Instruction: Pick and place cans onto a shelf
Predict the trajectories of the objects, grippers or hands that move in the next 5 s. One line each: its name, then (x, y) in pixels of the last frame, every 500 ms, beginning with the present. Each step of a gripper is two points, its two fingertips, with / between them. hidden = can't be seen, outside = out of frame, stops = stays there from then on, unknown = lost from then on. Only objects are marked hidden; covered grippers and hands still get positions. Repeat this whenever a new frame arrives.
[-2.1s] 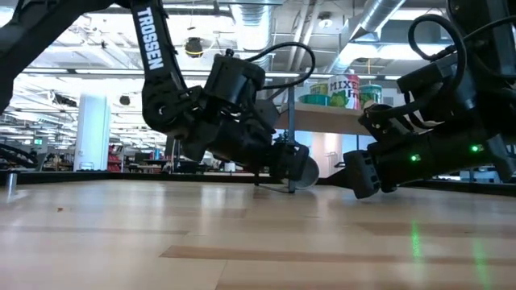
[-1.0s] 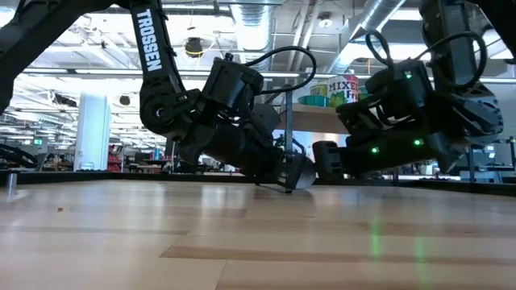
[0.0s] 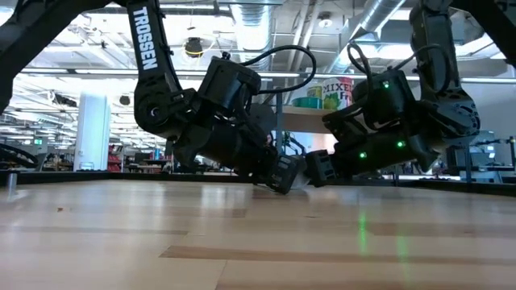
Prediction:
green and yellow can of oranges: (290, 169) (289, 169) (287, 169) (296, 168) (325, 164) (382, 127) (456, 139) (486, 151) (502, 159) stops
robot's left gripper: (273, 170)/(275, 171) (273, 169)/(274, 170) (270, 163)/(271, 164) (237, 157)/(237, 158) (213, 144)/(213, 144) (217, 145)/(217, 145) (220, 146)/(220, 146) (221, 147)/(221, 147) (221, 147)/(221, 147) (227, 152)/(227, 152) (228, 152)/(228, 152)
robot's right gripper: (305, 172)/(312, 170) (300, 174)/(302, 174) (301, 174)/(301, 174) (313, 177)/(313, 177) (350, 168)/(350, 168) (415, 116)/(415, 116) (485, 107)/(485, 107) outside (508, 110)/(509, 117) (491, 56)/(489, 57) outside

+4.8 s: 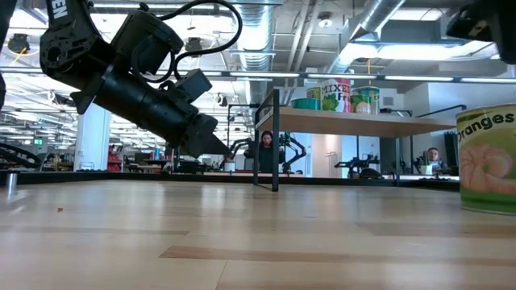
green and yellow can of oranges: (501, 159) (499, 159) (486, 150) (430, 104) (384, 81) (387, 87) (390, 93) (390, 97) (386, 98) stops
robot's right gripper: outside/(512, 60) outside/(504, 101) outside/(514, 123) (435, 54)/(435, 54) (388, 54)/(388, 54) (390, 64)/(390, 64) (394, 72)/(394, 72) (391, 74)/(391, 74) (388, 74)/(387, 74) (389, 73)/(388, 72) (353, 28)/(353, 29)

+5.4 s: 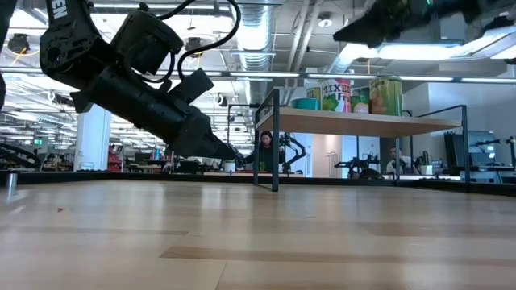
robot's left gripper: (234, 157)/(234, 157) (254, 128)/(254, 128) (210, 66)/(210, 66) (156, 70)/(156, 70) (131, 59)/(131, 59) (125, 54)/(125, 54) (121, 48)/(121, 48) (124, 57)/(124, 57) stops
robot's right gripper: (335, 34)/(335, 34) (360, 71)/(359, 71) (383, 69)/(383, 69) (387, 71)/(386, 71) (389, 73)/(389, 73) (393, 75)/(392, 75) (396, 79)/(396, 79) (394, 85)/(394, 87) stops

